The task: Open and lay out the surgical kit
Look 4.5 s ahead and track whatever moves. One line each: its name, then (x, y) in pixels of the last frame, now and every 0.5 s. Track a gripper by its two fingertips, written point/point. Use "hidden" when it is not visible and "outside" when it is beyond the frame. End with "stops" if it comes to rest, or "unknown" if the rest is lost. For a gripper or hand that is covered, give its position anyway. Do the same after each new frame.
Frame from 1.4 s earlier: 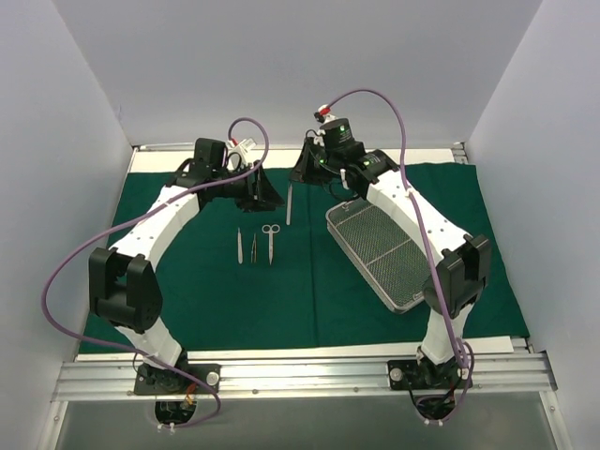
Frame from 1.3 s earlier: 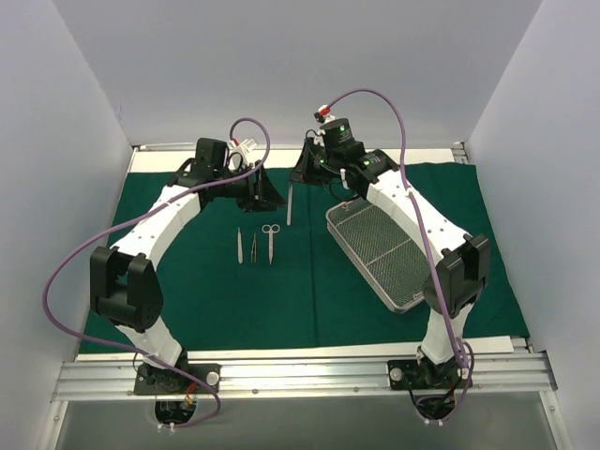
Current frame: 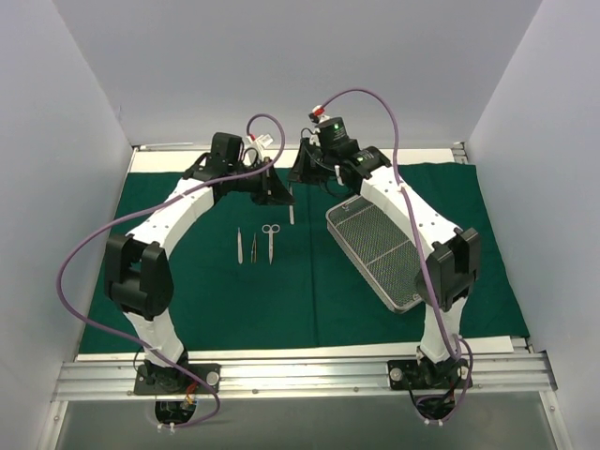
slim flat steel instrument: (291, 202) (247, 216) (222, 236) (223, 242) stops
left gripper: (294, 201)/(291, 203) (251, 218)/(247, 220) (225, 236)/(221, 238) (224, 243)/(221, 245) (227, 245)/(223, 246) (229, 244)/(225, 246) (229, 244)/(225, 246) (229, 243)/(223, 246) (229, 234)/(219, 239) (241, 226)/(223, 236)
right gripper: (288, 180)/(292, 182) (302, 183)/(314, 184) (332, 192)/(343, 194) (343, 187)/(354, 188) (343, 187)/(354, 189) (342, 188)/(353, 190) (341, 188)/(353, 190) (340, 188)/(352, 189) (343, 193)/(355, 195) (349, 215)/(363, 217)

